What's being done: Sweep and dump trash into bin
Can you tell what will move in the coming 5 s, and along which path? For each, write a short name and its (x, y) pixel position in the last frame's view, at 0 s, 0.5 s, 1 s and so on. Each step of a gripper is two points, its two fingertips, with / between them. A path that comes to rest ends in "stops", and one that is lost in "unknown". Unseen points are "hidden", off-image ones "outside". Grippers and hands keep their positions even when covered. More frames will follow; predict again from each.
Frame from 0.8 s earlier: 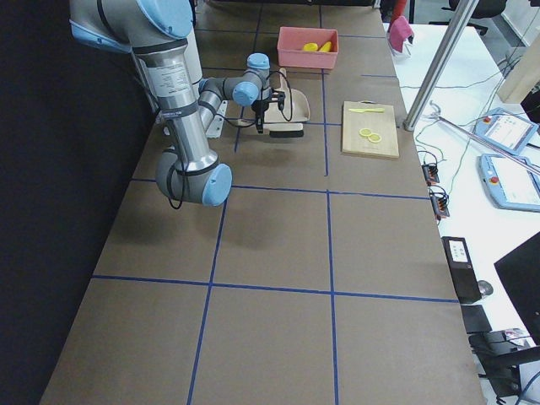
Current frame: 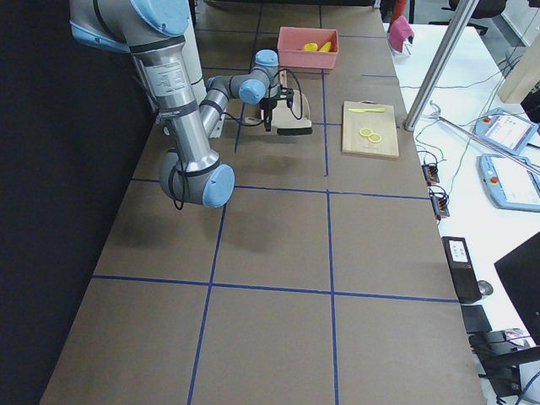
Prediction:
beige hand brush with black bristles: (285, 126) (289, 155) (292, 185) (293, 212) (282, 232) (271, 252) stops
robot's left gripper: outside/(311, 2) outside/(305, 5) (305, 1)/(303, 6) stops
robot's right gripper: (269, 127)/(269, 131) (283, 144)/(283, 149) (289, 177)/(290, 182) (272, 215)/(273, 221) (256, 240)/(255, 247) (253, 250)/(253, 258) (258, 234)/(256, 256) (263, 243)/(263, 269) (274, 256)/(274, 285) (283, 258)/(284, 287) (283, 259)/(284, 288)

